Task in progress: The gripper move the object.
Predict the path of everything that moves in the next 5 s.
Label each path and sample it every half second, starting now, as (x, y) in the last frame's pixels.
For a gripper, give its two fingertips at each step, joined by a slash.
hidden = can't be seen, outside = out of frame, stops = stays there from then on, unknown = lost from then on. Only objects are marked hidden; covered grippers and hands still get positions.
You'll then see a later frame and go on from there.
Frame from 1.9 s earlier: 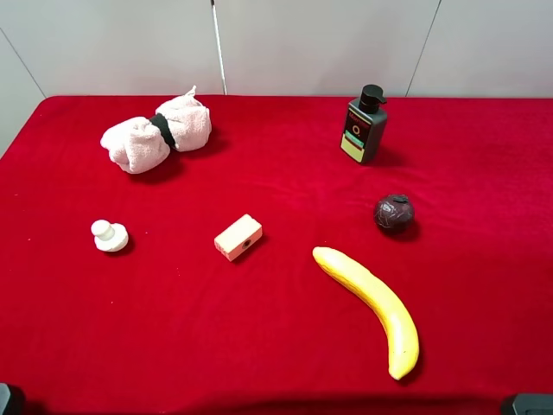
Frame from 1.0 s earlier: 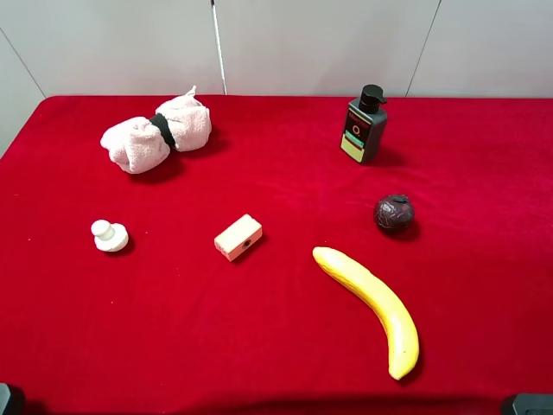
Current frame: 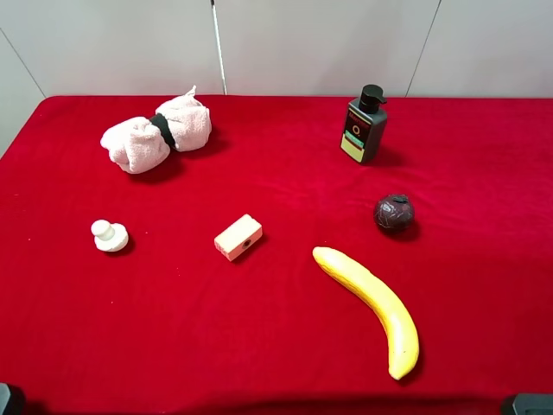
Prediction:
black robot gripper: outside outside (538, 153)/(551, 138) (481, 137)/(545, 121) (438, 136)/(513, 122) (418, 155)/(486, 143) (405, 175)/(466, 164) (395, 191)/(455, 179) (384, 202)/(441, 187) (375, 211)/(430, 197) (372, 222)/(425, 209)

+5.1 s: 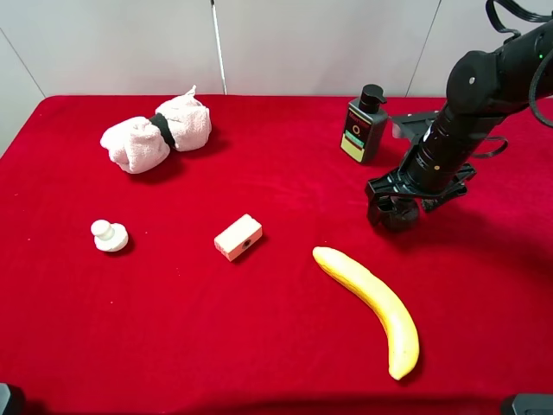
dark purple round fruit: (398, 213) (399, 213) (401, 213) (400, 212) (393, 200) (363, 171) (313, 134) (282, 132) (250, 131) (235, 136) (230, 148)
black robot gripper: (372, 225)/(425, 211) (376, 226)/(422, 212) (384, 227)/(415, 215) (383, 225)/(414, 214) (374, 213)/(407, 202) (343, 186)/(378, 173) (294, 151)/(328, 135) (266, 150)/(295, 133) (237, 150)/(262, 131) (224, 153)/(246, 135) (219, 164)/(240, 146)

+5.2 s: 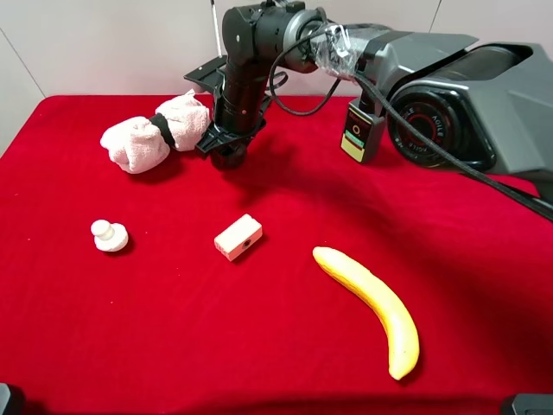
black robot gripper: (218, 168)/(239, 150) (218, 171)/(239, 153) (215, 174)/(241, 150) (208, 177)/(244, 142) (207, 165)/(244, 127) (215, 130)/(254, 86) (222, 95)/(265, 44) (297, 151)/(338, 87) (385, 225)/(424, 147) (468, 305)/(502, 210) (517, 337)/(541, 237)

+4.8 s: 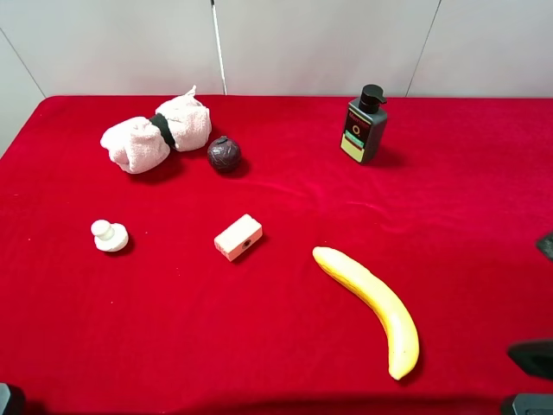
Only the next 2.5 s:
black robot gripper: (509, 350)/(537, 245) (526, 322)/(546, 228) (539, 301)/(551, 216) outside outside outside

